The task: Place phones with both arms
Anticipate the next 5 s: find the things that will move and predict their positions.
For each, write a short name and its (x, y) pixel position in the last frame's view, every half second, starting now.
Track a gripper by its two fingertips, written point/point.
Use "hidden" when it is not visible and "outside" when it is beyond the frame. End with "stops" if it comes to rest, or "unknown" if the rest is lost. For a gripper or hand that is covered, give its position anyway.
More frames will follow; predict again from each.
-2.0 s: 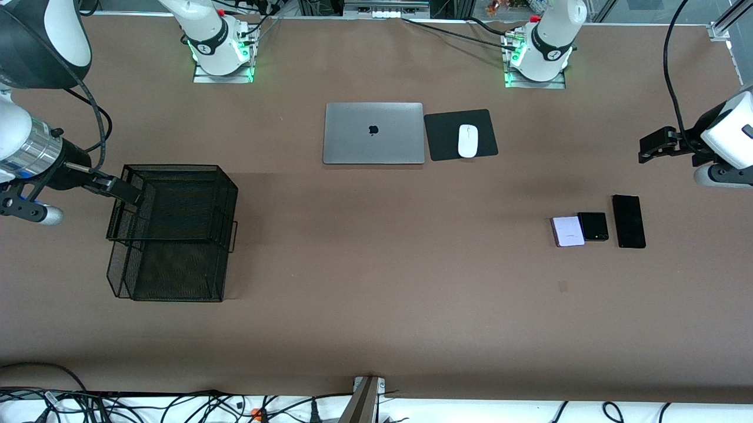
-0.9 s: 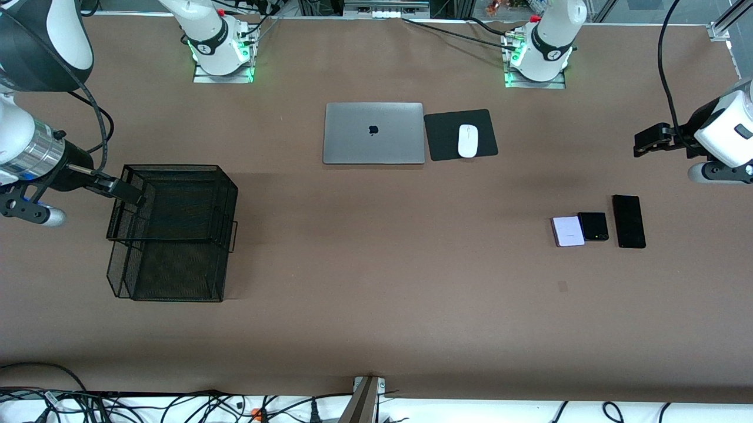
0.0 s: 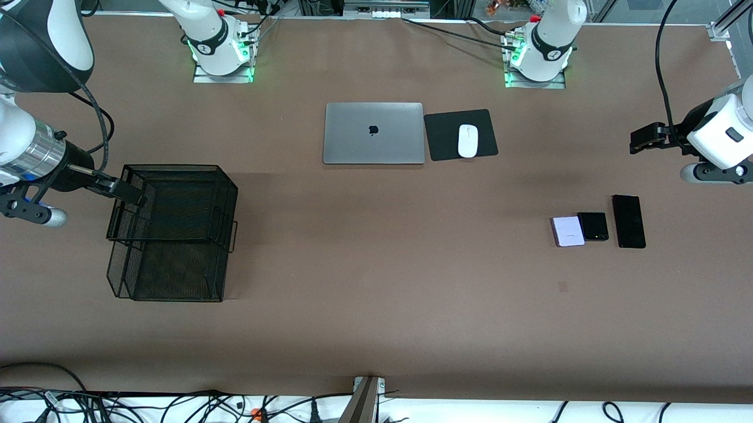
robot's left gripper: (632, 149)/(680, 150) (630, 149)/(677, 149) (622, 156)/(667, 157) (621, 167)/(665, 168) (582, 204)/(618, 207) (563, 218)/(596, 221) (557, 226)/(588, 229) (562, 230)/(593, 231) (557, 232)/(587, 228) (553, 231)/(582, 226) (550, 232)/(579, 227)

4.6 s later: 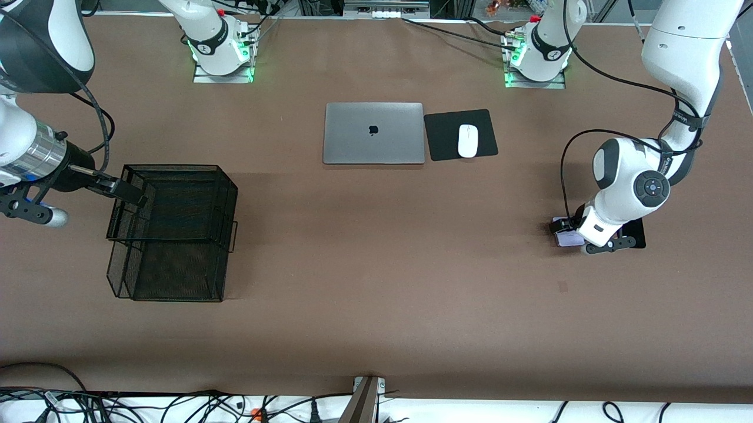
lavender folded phone: (568, 231) (568, 231) (568, 231) (568, 231) (574, 231) (569, 234) (564, 235) (565, 234) (514, 231) (475, 229) hidden
robot's left gripper: (553, 232)/(582, 226) (551, 233)/(579, 227) (550, 234)/(578, 228) (550, 234)/(578, 228) (558, 234)/(586, 228) (552, 237)/(579, 230) (548, 239)/(572, 232) (549, 239)/(573, 231) (525, 241)/(552, 234) (427, 231)/(455, 226) (356, 211)/(383, 210)

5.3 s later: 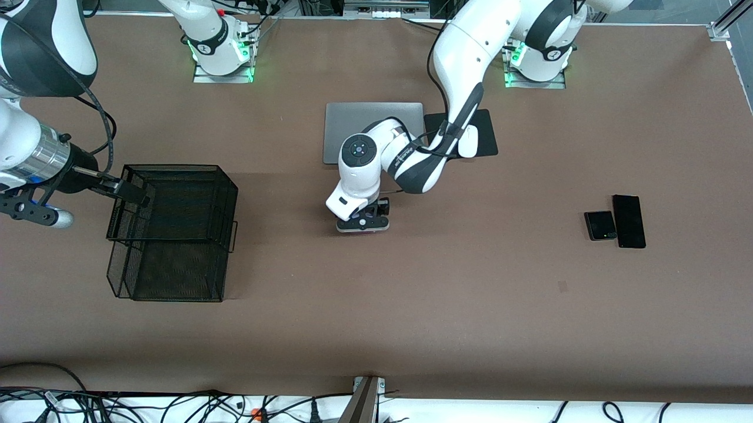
robot's left gripper: (348, 219)/(374, 217) (349, 230)/(374, 228) (344, 232)/(374, 228) (366, 242)/(398, 233) (445, 232)/(480, 228) (539, 221)/(576, 225) (573, 218)/(607, 220) (586, 219)/(619, 219) (598, 224)/(630, 222) (584, 228)/(614, 225) (583, 228)/(613, 224)
robot's right gripper: (108, 192)/(145, 203) (108, 192)/(145, 203) (108, 192)/(145, 203) (108, 192)/(145, 203) (108, 192)/(145, 203) (135, 192)/(173, 199) (251, 198)/(290, 202) (331, 205)/(366, 205) (342, 218)/(375, 214) (345, 230)/(376, 225) (346, 233)/(376, 227)

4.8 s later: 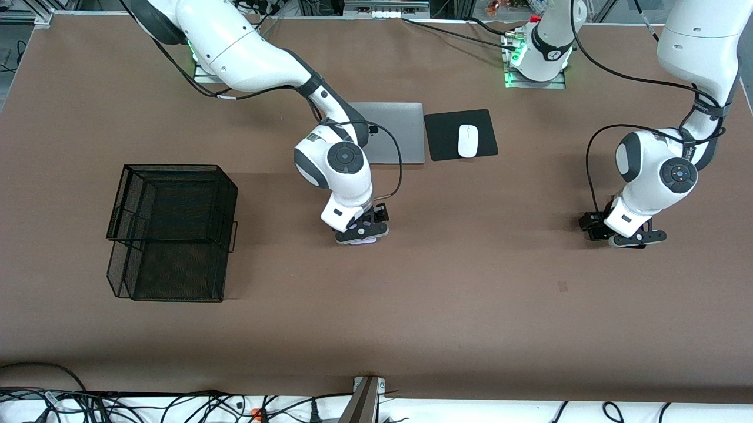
lavender folded phone: (361, 229) (361, 229) (361, 229) (361, 229) (361, 229) hidden (218, 204) (174, 196) (136, 189) (142, 192) (143, 196)
small black folded phone: (600, 226) (600, 226) (600, 226) (600, 226) (600, 226) (600, 226) (593, 228) (568, 233) (535, 237) (451, 236) hidden
robot's left gripper: (584, 228)/(614, 225) (583, 228)/(613, 225) (584, 229)/(613, 225) (582, 230)/(612, 227) (585, 229)/(613, 228) (587, 230)/(611, 229) (587, 231)/(611, 229) (587, 234)/(612, 232) (522, 241)/(548, 235) (437, 240)/(463, 232) (371, 217)/(398, 216)
robot's right gripper: (346, 232)/(376, 226) (344, 234)/(374, 228) (345, 234)/(375, 228) (345, 235)/(374, 229) (347, 236)/(372, 231) (285, 226)/(317, 227) (172, 203)/(209, 206) (119, 192)/(153, 192) (121, 192)/(152, 193) (131, 193)/(158, 195) (129, 200)/(157, 202)

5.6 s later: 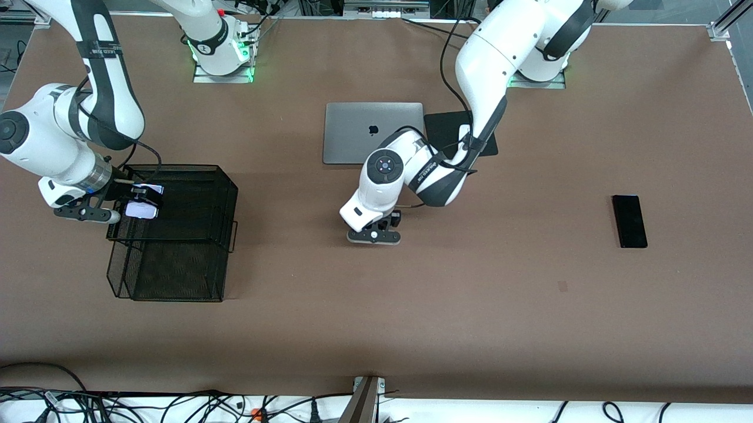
small black folded phone: hidden hidden (366, 231) (366, 231) (366, 231) (366, 231) (366, 231) (366, 231) (352, 234) (335, 236) (314, 239)
robot's left gripper: (356, 225)/(381, 227) (354, 233)/(379, 234) (351, 234)/(381, 233) (372, 248)/(405, 242) (457, 237)/(491, 235) (544, 236)/(580, 241) (605, 240)/(642, 247) (613, 230)/(646, 232) (612, 227)/(644, 227) stops
robot's right gripper: (132, 203)/(159, 206) (126, 206)/(158, 209) (113, 206)/(147, 208) (138, 200)/(173, 204) (255, 193)/(292, 199) (336, 224)/(369, 228) (350, 232)/(380, 235) (350, 233)/(380, 235) (352, 229)/(382, 229) (352, 230)/(377, 229) (297, 233)/(327, 235)

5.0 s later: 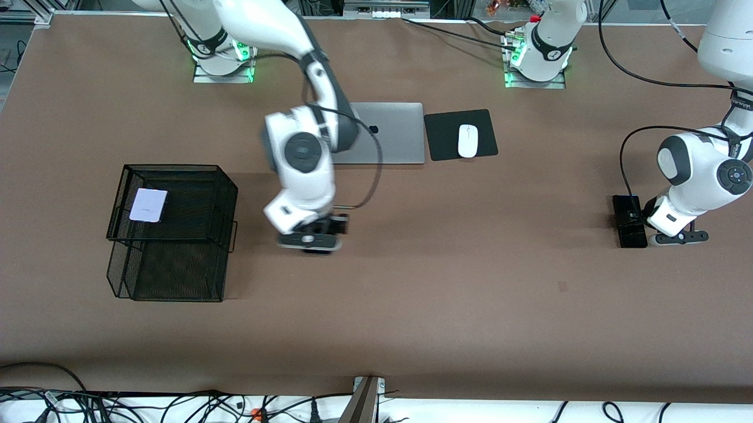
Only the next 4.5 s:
small black folded phone: (319, 239) (234, 245) (150, 252) (155, 272) (162, 275) (167, 273) (171, 271) (174, 266) stops
long black smartphone: (629, 221) (629, 221) (629, 221) (629, 221) (635, 224) (577, 232) (506, 233) (428, 225) (380, 219) (353, 216)
robot's left gripper: (618, 226)/(648, 224) (614, 227)/(642, 225) (614, 228)/(641, 226) (616, 228)/(640, 226) (622, 230)/(646, 227) (579, 242)/(603, 236) (494, 239)/(519, 233) (413, 233)/(439, 229) (353, 219)/(379, 220) (340, 222)/(365, 222)
robot's right gripper: (304, 233)/(333, 235) (192, 228)/(226, 229) (137, 244)/(168, 243) (146, 261)/(176, 262) (152, 264)/(180, 265) (161, 262)/(187, 263) (157, 264)/(186, 265) (148, 268)/(181, 268) (123, 263)/(158, 258) (141, 246)/(177, 244)

